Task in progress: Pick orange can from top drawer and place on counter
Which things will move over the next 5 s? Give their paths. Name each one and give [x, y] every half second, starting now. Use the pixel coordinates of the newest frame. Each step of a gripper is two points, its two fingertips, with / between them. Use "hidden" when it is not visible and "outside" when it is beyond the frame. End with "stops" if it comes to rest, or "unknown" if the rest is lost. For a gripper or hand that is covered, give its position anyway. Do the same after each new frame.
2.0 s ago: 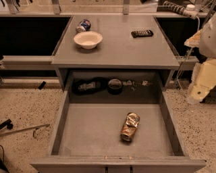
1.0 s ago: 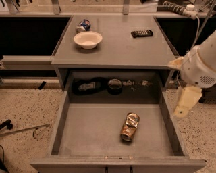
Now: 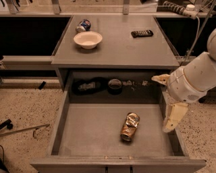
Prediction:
robot gripper: [152, 78]/[165, 131] [145, 82]/[158, 131] [136, 88]/[149, 133] [131, 93]/[145, 138] [125, 98]/[141, 142] [120, 102]/[138, 144] [116, 103]/[136, 141] [118, 106]/[137, 143] [118, 111]/[134, 141] [118, 117]/[128, 137] [122, 116]/[131, 135]

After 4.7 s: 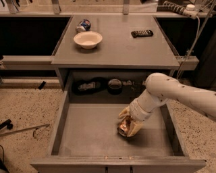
crushed orange can: [128, 124] [132, 122] [136, 117] [137, 108] [130, 85] [120, 62] [116, 52] [116, 44] [115, 36] [114, 31] [112, 26]
robot gripper: [118, 118]/[128, 137] [124, 115]/[132, 134] [127, 111]/[136, 130] [128, 103]/[138, 122] [121, 79]/[131, 100] [111, 53]/[121, 77] [108, 42]/[118, 67] [107, 34]/[118, 59] [107, 26]/[114, 51] [107, 21]/[111, 44] [108, 17]/[108, 38]

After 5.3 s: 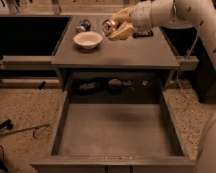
crushed orange can: [115, 29] [116, 31] [117, 30] [123, 29] [126, 30] [128, 32] [128, 34] [127, 36] [125, 38] [124, 40] [124, 41]
robot gripper: [111, 18]/[109, 39] [112, 20]/[109, 39] [113, 19]/[109, 37] [121, 18]/[114, 33] [126, 20]/[116, 30] [127, 23]/[118, 30] [128, 26]/[118, 30] [127, 28]/[117, 32] [126, 30]/[116, 33] [125, 31]/[115, 34] [125, 32]/[115, 35]

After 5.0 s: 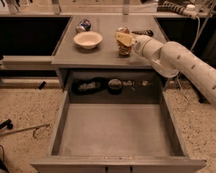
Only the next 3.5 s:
crushed orange can: [124, 41] [124, 41] [123, 42] [124, 41] [125, 41] [125, 41] [128, 40] [128, 40]
robot gripper: [125, 32]/[115, 35] [124, 33]/[115, 35] [124, 33]/[114, 35] [125, 33]/[115, 36] [127, 33]/[117, 36] [128, 33]/[118, 36] [132, 33]/[120, 37] [139, 33]/[116, 38]

